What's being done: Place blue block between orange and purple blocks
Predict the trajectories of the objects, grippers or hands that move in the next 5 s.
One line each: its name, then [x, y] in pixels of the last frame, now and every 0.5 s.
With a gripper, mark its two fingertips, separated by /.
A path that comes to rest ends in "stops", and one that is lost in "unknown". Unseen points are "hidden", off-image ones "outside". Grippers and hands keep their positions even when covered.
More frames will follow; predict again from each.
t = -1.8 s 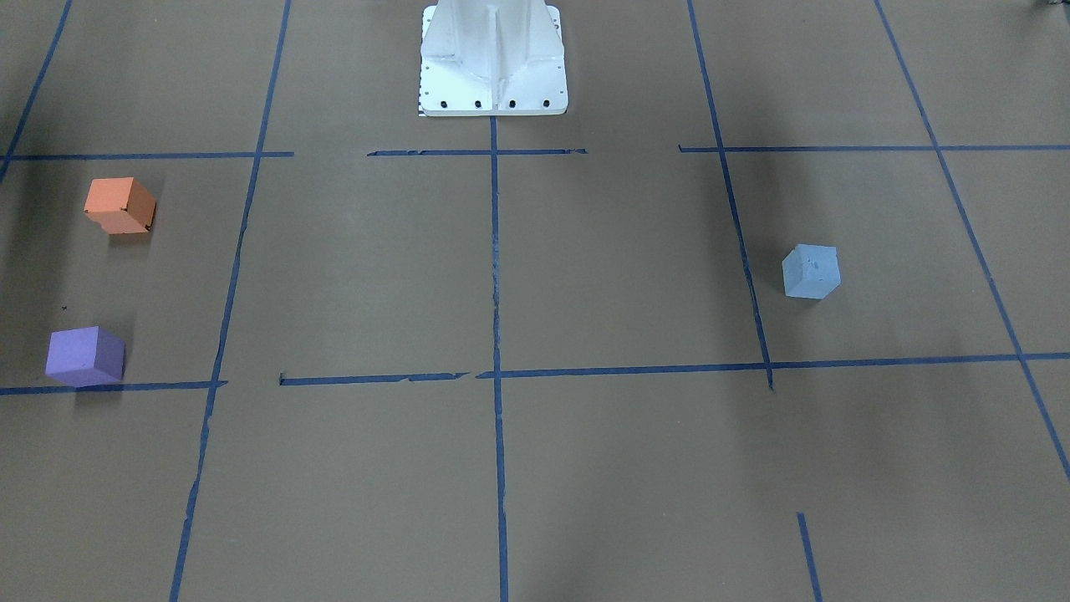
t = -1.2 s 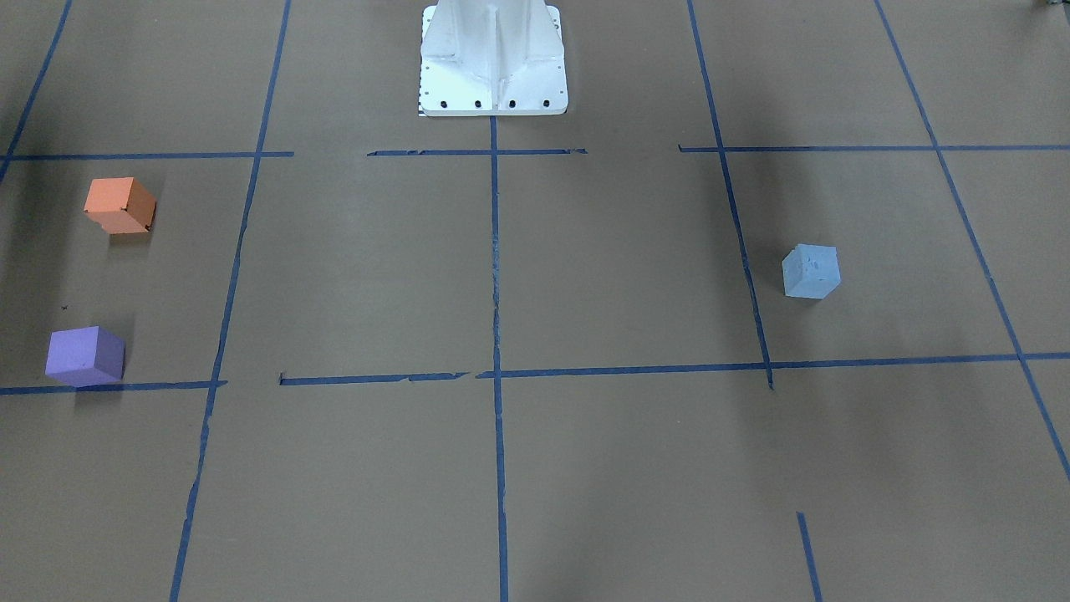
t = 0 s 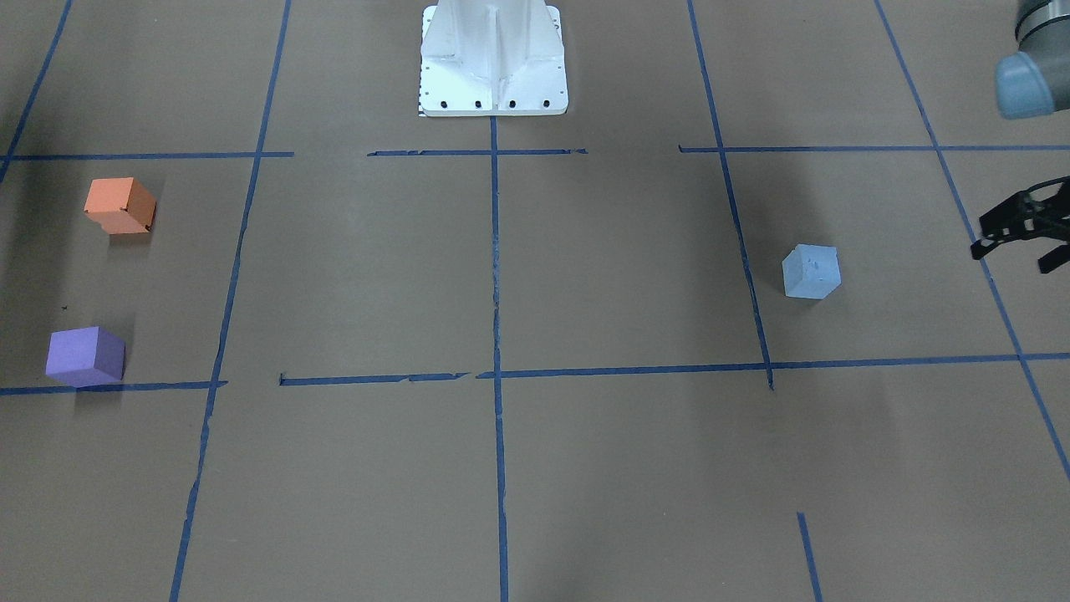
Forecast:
light blue block: [811, 271] [811, 271] [811, 271] [788, 272] [696, 275] [605, 279] [535, 274] [497, 271] stops
robot's left gripper: [1029, 267]/[968, 255] [878, 278]/[823, 275] [835, 280]/[782, 277] [825, 280]/[777, 278] [777, 296]/[746, 293] [639, 290]/[607, 288] [516, 282]/[484, 282] [523, 279]/[466, 281] [602, 266]/[539, 265] [864, 281]/[795, 270] outside/[1028, 226]

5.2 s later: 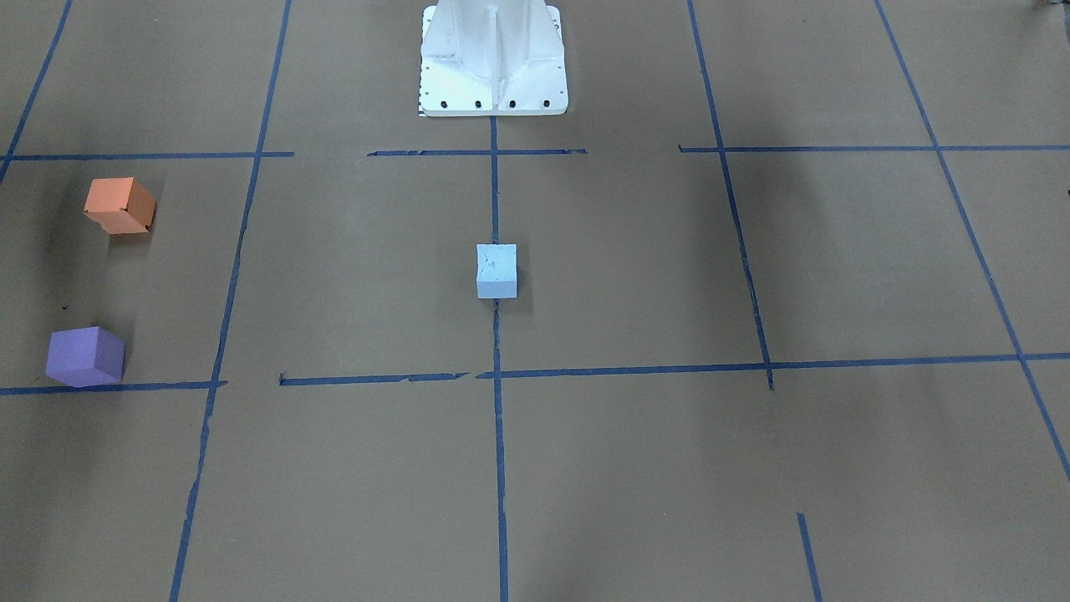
light blue block: [497, 271] [497, 271] [497, 271] [497, 271] [496, 271] [494, 275] [456, 280] [306, 292] [188, 296] [143, 286] [104, 278]
robot's left gripper: outside/[1068, 199] outside stops
robot's right gripper: outside [143, 278]/[67, 300] [403, 273]/[336, 285] [522, 279]/[460, 282] [523, 275]/[465, 277] [518, 279]/[466, 279] [498, 291]/[464, 290] [362, 306]/[327, 307] [186, 298]/[150, 301] [114, 277]/[79, 278] [122, 272]/[59, 274]

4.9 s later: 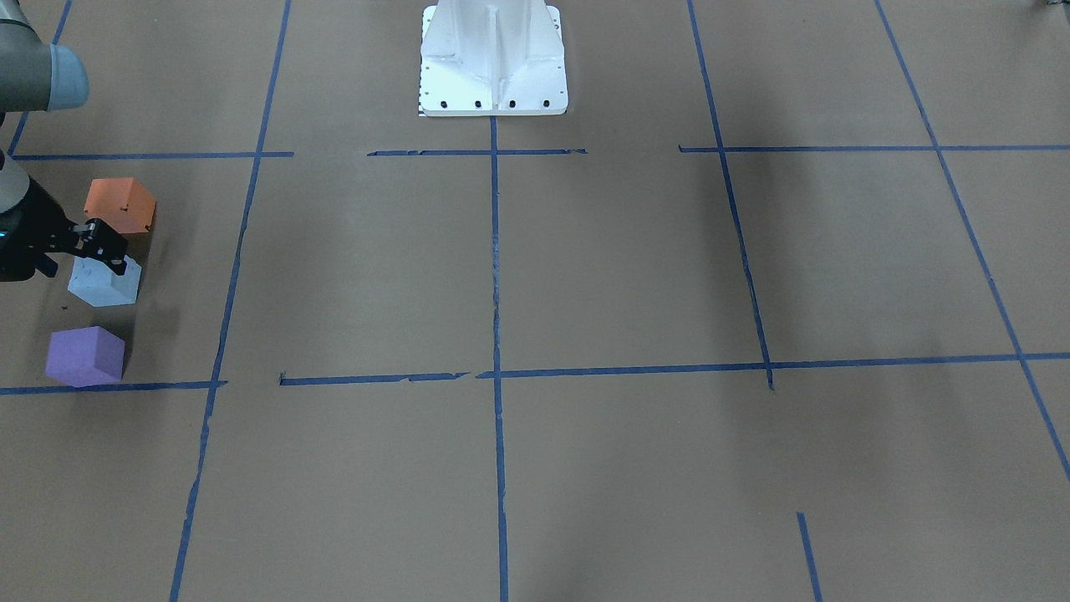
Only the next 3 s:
robot's right gripper: [121, 272]/[60, 274] [86, 276]/[19, 279] outside outside stops

